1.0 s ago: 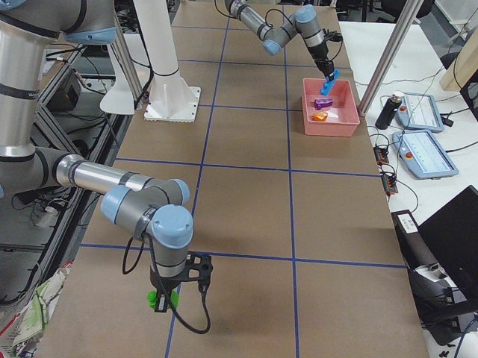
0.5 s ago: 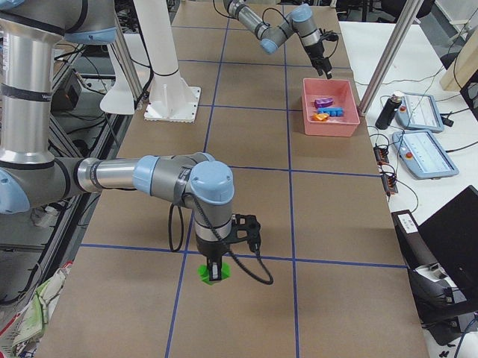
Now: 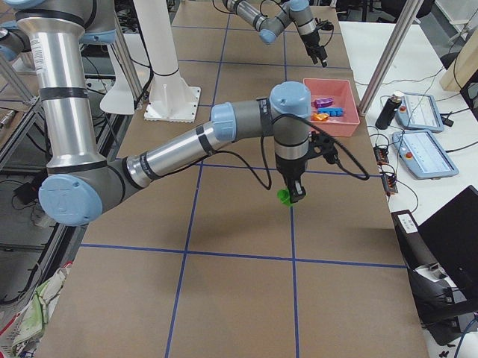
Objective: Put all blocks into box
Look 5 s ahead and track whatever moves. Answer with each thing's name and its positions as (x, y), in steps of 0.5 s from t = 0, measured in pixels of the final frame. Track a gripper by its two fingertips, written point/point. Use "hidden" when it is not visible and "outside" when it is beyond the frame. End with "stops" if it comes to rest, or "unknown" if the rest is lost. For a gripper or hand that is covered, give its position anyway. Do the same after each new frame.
green block: (288, 196) (303, 157) (319, 118) (329, 97) (333, 96) (335, 104) (336, 112) (337, 116) stops
robot's left gripper: (315, 66)/(323, 69) (306, 49)/(311, 54) (300, 34)/(303, 41) (295, 22)/(296, 31) (290, 14)/(290, 24) (284, 11)/(282, 21) (280, 3)/(276, 11) outside outside stops
robot's right gripper: (289, 194)/(293, 203) (316, 131)/(320, 138) (323, 102)/(326, 107) (329, 95)/(332, 100) (333, 92)/(336, 97) (334, 88)/(338, 101) (331, 102)/(337, 116) (314, 138)/(321, 156) (302, 172)/(308, 191) (293, 184)/(297, 205) (280, 197)/(284, 221)

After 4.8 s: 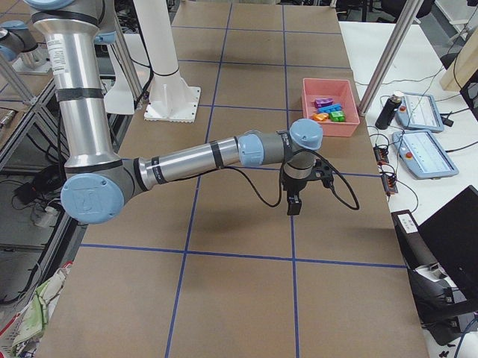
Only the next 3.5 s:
robot's right gripper: (286, 191)/(290, 214) (272, 206)/(275, 231) (249, 229)/(251, 256) (248, 234)/(248, 262) stops

